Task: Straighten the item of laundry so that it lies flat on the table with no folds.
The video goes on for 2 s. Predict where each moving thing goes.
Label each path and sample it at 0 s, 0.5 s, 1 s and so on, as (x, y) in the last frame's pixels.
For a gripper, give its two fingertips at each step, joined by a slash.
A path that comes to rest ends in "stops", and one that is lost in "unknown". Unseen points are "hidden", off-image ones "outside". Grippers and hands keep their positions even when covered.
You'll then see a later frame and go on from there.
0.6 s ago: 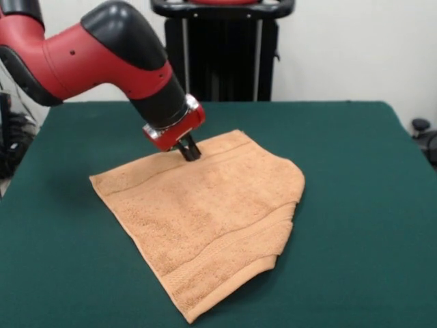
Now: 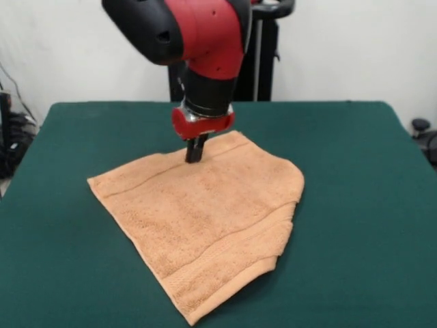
orange towel: (203, 215) (190, 219) (163, 220) (143, 217) (143, 217)
gripper: (196, 162)/(196, 162) (161, 168)/(161, 168) (110, 177)/(110, 177) (78, 185)/(78, 185) (61, 184)/(61, 184)

